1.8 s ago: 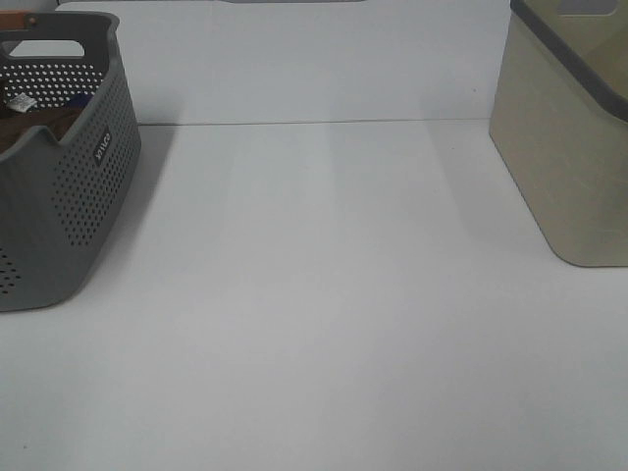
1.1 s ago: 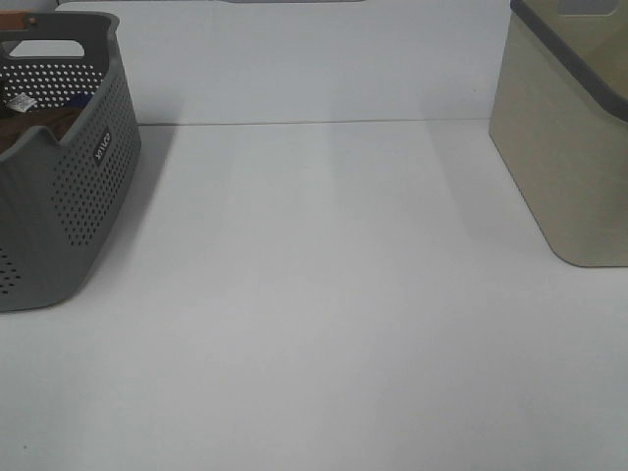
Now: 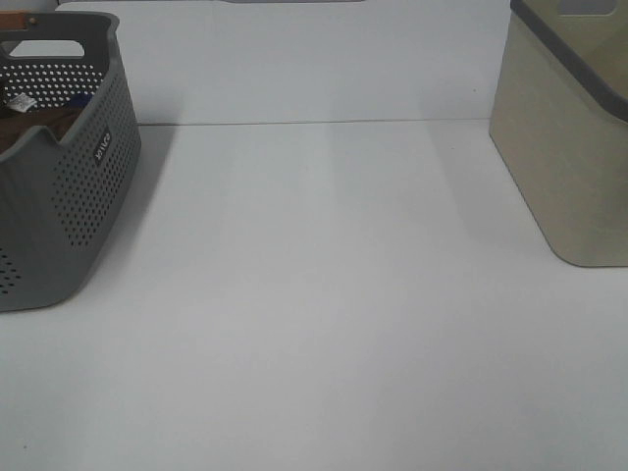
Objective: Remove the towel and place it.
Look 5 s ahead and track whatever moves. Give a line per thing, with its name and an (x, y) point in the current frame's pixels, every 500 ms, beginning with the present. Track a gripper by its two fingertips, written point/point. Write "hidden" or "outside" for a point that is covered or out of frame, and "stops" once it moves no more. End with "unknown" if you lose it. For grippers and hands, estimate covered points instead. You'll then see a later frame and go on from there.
left gripper: outside outside outside outside outside outside outside (0, 57)/(23, 61) (1, 73)/(17, 75) (1, 89)/(12, 91) (2, 104)/(7, 104)

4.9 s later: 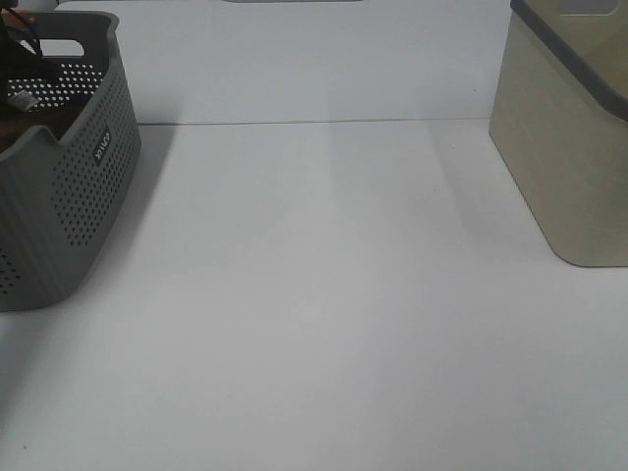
brown towel: (27, 124) (41, 86) (77, 67) (148, 75) (248, 104) (290, 117) (287, 114) (288, 114) (300, 118) (315, 122) (333, 93)
right gripper: outside outside outside outside (527, 237)/(527, 216) (445, 163)/(448, 145) (425, 165)/(430, 150) (397, 202)/(399, 192) (410, 195)/(410, 185) (433, 177)/(431, 165) outside

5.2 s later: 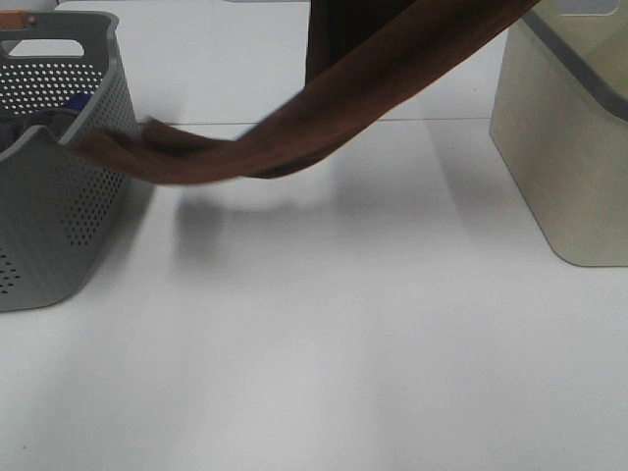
brown towel: (339, 83) (471, 99) (404, 107) (351, 70) (353, 62) (365, 88) (366, 141) (356, 205) (341, 277) (341, 322) (341, 332)
left gripper: outside outside outside outside outside outside outside (161, 206)/(170, 208) (126, 381)/(137, 385) outside outside
right gripper: outside outside outside outside outside outside outside (538, 222)/(548, 224) (586, 379)/(597, 382) (614, 444)/(623, 447) (595, 452)/(626, 466)

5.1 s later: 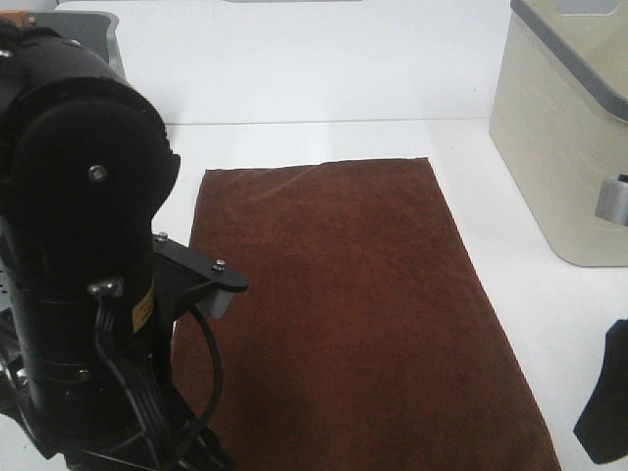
brown towel: (341, 334) (341, 334) (341, 334) (341, 334) (341, 334) (341, 334) (342, 333) (342, 332) (343, 331) (342, 324) (338, 299)
left gripper: outside outside (152, 160)/(228, 169) (186, 130)/(251, 134) (212, 139)/(270, 145) (211, 142)/(268, 151) (201, 147)/(254, 154) (193, 160)/(237, 163) (208, 175)/(234, 174) (224, 166)/(229, 166) (236, 107)/(242, 106)
right gripper: (587, 451)/(626, 469) (530, 259)/(580, 268) (474, 127)/(522, 130) (433, 113)/(465, 112) (417, 151)/(450, 147) (412, 175)/(436, 172) (424, 173)/(430, 172) (427, 168)/(433, 167) (427, 167)/(432, 166) (426, 157)/(432, 156) (424, 107)/(430, 107)

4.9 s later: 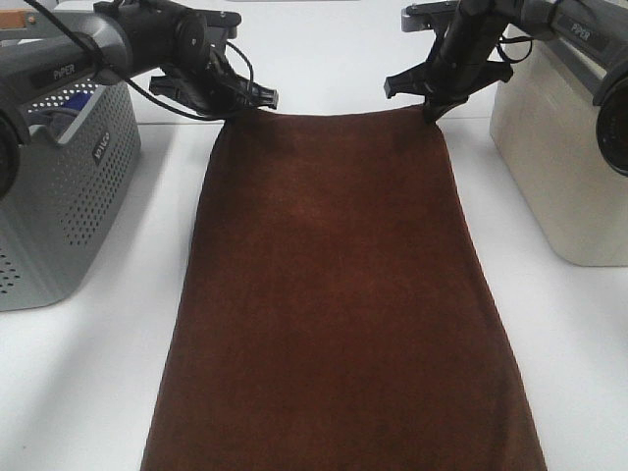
brown towel: (339, 308) (335, 275) (333, 285) (332, 292) stops
left gripper: (234, 118)/(239, 118) (242, 76)/(248, 76) (247, 120)/(254, 119) (236, 98)/(264, 95) (211, 18)/(242, 22) outside outside outside outside outside outside
right gripper: (426, 123)/(432, 122) (418, 66)/(423, 67) (408, 80)/(415, 80) (404, 73)/(444, 72) (402, 10)/(451, 10) outside outside outside outside outside outside

